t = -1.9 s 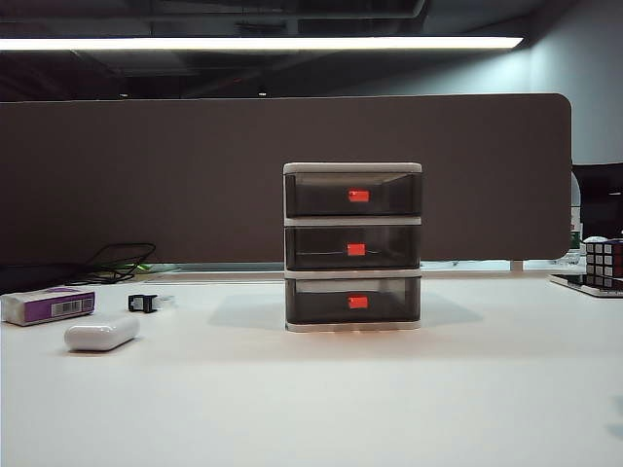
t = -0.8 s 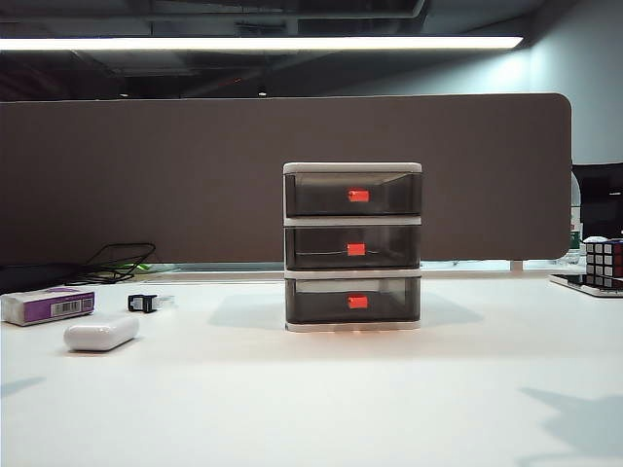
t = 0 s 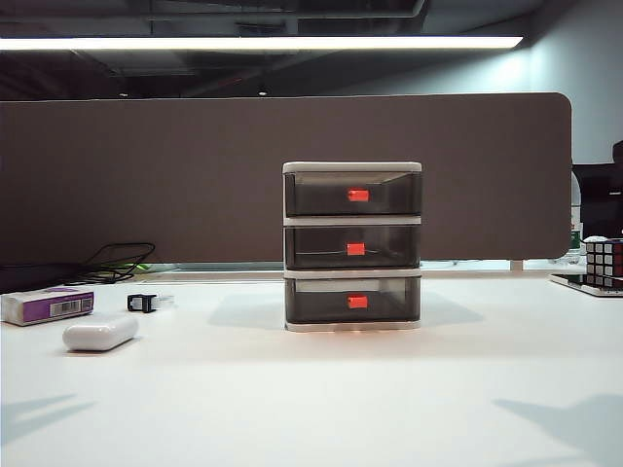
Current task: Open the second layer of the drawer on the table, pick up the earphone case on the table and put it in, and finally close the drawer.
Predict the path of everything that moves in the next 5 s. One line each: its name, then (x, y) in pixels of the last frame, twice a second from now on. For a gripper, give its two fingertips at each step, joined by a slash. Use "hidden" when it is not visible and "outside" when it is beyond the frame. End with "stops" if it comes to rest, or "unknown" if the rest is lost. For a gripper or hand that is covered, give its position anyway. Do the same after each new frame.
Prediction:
robot's left gripper: outside (26, 180)/(52, 141) (30, 144)/(55, 83) (56, 140)/(83, 82) (131, 172)/(167, 132) (171, 146)/(204, 107) (261, 194)/(307, 174) (325, 231)/(386, 217) (339, 226)/(399, 211) (335, 262)/(394, 251) (334, 246)/(388, 231)
robot's right gripper: (618, 148)/(618, 148) (602, 99)/(602, 99) (598, 67)/(598, 67) (585, 57)/(585, 58) (511, 49)/(511, 49) (441, 23)/(441, 23) (407, 89)/(407, 89) (368, 111)/(368, 111) (357, 144)/(357, 144) (339, 142)/(339, 142) (343, 161)/(343, 161)

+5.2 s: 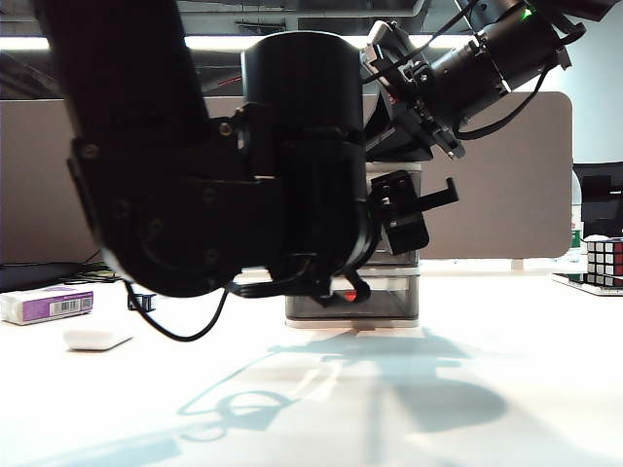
robot's left gripper: (332, 240)/(384, 225) (332, 244)/(383, 237) (333, 254)/(372, 250) (339, 254)/(366, 251) (349, 249)/(352, 249) (354, 252)/(357, 252) (360, 257)/(363, 257) (367, 247)/(370, 247) (384, 247)/(387, 247) (324, 239)/(423, 238) (299, 198)/(416, 201)

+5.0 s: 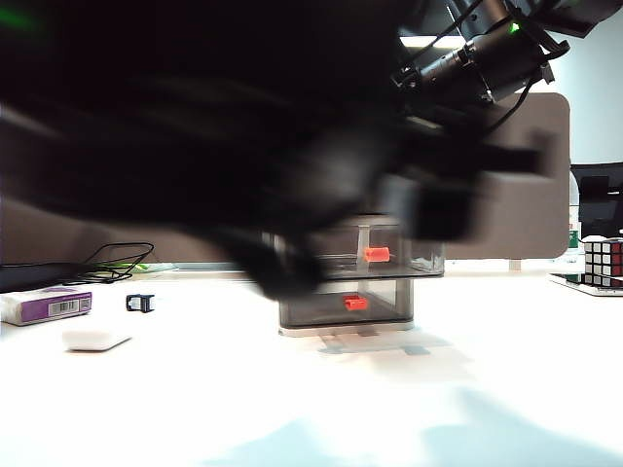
white earphone case: (100, 333) (100, 333) (100, 333) (100, 333) (100, 333) (100, 333) (100, 333) (100, 333) (100, 333) (116, 321) (181, 193)
robot's left gripper: (281, 191)/(394, 195) (105, 88)/(198, 93) (86, 154)/(148, 153) (34, 230)/(93, 217) (21, 272)/(104, 251) (68, 337)/(146, 316) (76, 338)/(157, 333) (85, 338)/(147, 336) (99, 338)/(135, 337) (117, 329)/(151, 330) (187, 193)/(221, 187)

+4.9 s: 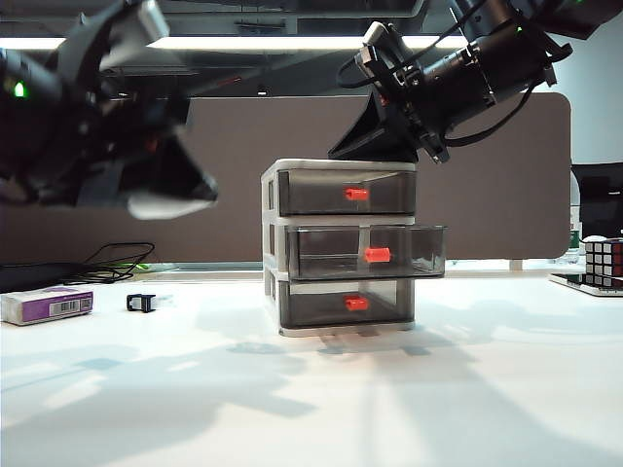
white earphone case: (169, 203) (242, 154) (273, 180) (300, 200) (300, 229) (306, 256) (307, 262) (307, 262) (305, 262) (299, 258) (298, 258)
translucent middle drawer with red handle: (360, 252) (358, 252) (348, 253) (343, 253) (342, 253) (341, 253) (341, 253) (341, 253) (338, 252) (331, 250) (329, 250)
three-tier plastic drawer cabinet: (340, 247) (338, 247) (332, 248) (328, 248) stops
robot's left gripper: (176, 205)/(210, 201) (249, 168)/(281, 159) (282, 177)/(313, 165) (303, 204)/(334, 195) (301, 212)/(336, 202) (292, 214)/(347, 199) (284, 173)/(330, 166) (276, 224)/(329, 223) (291, 248)/(347, 245) (266, 235)/(315, 230) (251, 225)/(292, 219)
robot's right gripper: (330, 162)/(330, 162) (329, 162)/(329, 162) (315, 160)/(315, 160) (314, 160)/(314, 160) (314, 161)/(314, 161) (312, 160)/(312, 160) (314, 162)/(314, 162) (313, 160)/(313, 160) stops

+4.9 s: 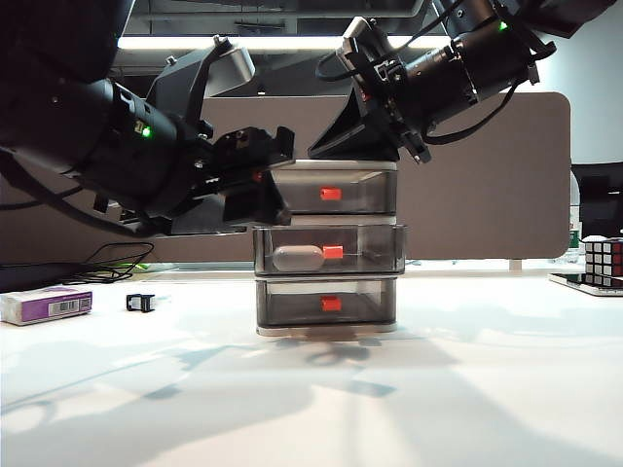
robot's left gripper: (250, 226)/(293, 220) (243, 248)/(284, 247) (290, 237)/(298, 236) (304, 245)/(307, 244) (330, 250)/(333, 249) (298, 170)/(299, 170) (145, 87)/(146, 87) (15, 40)/(16, 40) outside outside (14, 24)/(16, 23)
robot's right gripper: (310, 157)/(310, 157) (310, 158)/(310, 158) (309, 157)/(309, 157) (309, 157)/(309, 157) (309, 158)/(309, 158) (309, 158)/(309, 158) (314, 123)/(314, 123) (354, 37)/(354, 37) outside (604, 24)/(604, 24) outside

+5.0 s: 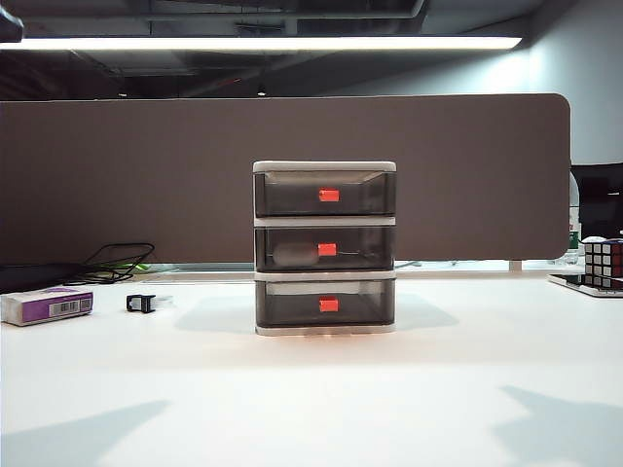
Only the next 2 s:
robot's left gripper: (17, 33)/(18, 33) (14, 96)/(15, 96) outside outside outside

